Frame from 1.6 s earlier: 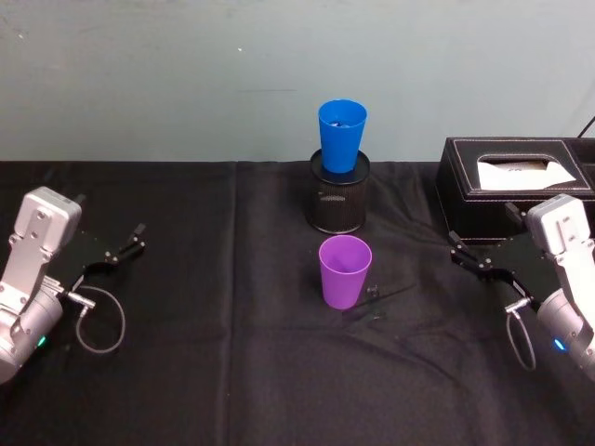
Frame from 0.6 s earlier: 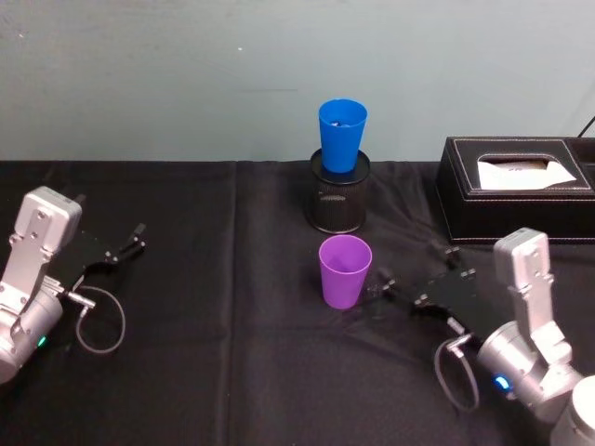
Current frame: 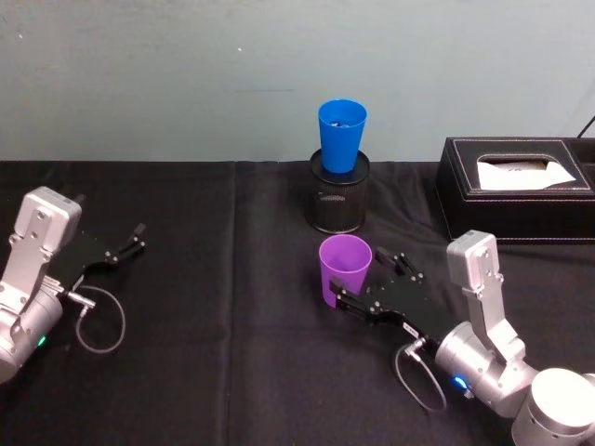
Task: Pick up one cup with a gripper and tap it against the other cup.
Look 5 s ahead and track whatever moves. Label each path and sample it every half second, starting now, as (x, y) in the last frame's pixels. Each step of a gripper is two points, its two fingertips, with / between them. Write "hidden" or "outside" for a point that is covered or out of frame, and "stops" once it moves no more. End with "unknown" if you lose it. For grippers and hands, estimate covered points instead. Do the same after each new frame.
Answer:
purple cup: (344, 270) (342, 264) (343, 253) (350, 223) stops
robot's right gripper: (332, 283)/(376, 253) (313, 266)/(352, 241) (317, 250)/(350, 229) (324, 222)/(358, 200) (326, 217)/(361, 194) stops

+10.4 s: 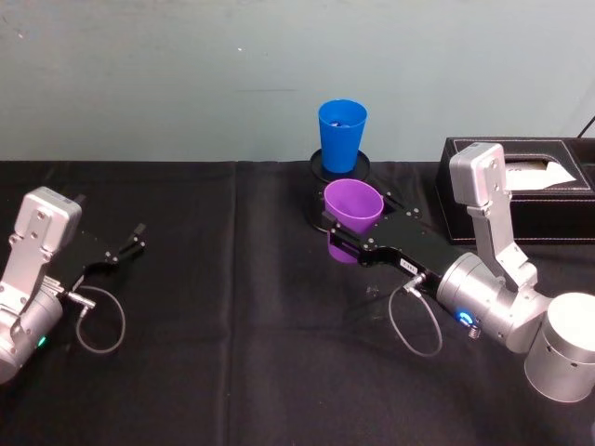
purple cup: (351, 219) (351, 219) (351, 219) (351, 219) (351, 219) (351, 219) (352, 219) (352, 219) (371, 194) (362, 169) (361, 167)
robot's right gripper: (325, 217)/(360, 195) (326, 217)/(360, 195) (325, 217)/(360, 195) (325, 217)/(360, 195) (326, 217)/(360, 195) (325, 217)/(360, 195) (325, 217)/(360, 195) (327, 217)/(361, 194) (349, 193)/(384, 178) (336, 155)/(370, 143) (335, 156)/(368, 143)

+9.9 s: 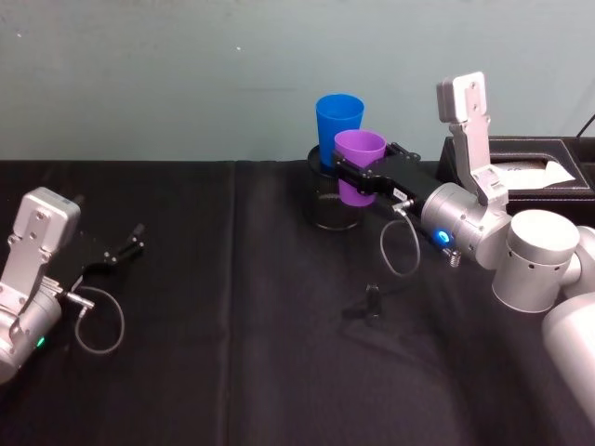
purple cup: (359, 165) (359, 165) (359, 165) (359, 165) (359, 165) (356, 171) (352, 180) (345, 224) (343, 266) (344, 293) (348, 295)
robot's right gripper: (336, 157)/(369, 145) (336, 157)/(369, 145) (336, 157)/(369, 145) (336, 157)/(369, 144) (336, 157)/(369, 145) (336, 157)/(369, 145) (329, 149)/(363, 135) (318, 221)/(356, 203) (312, 275)/(349, 256) (313, 276)/(364, 252) (338, 216)/(395, 194)

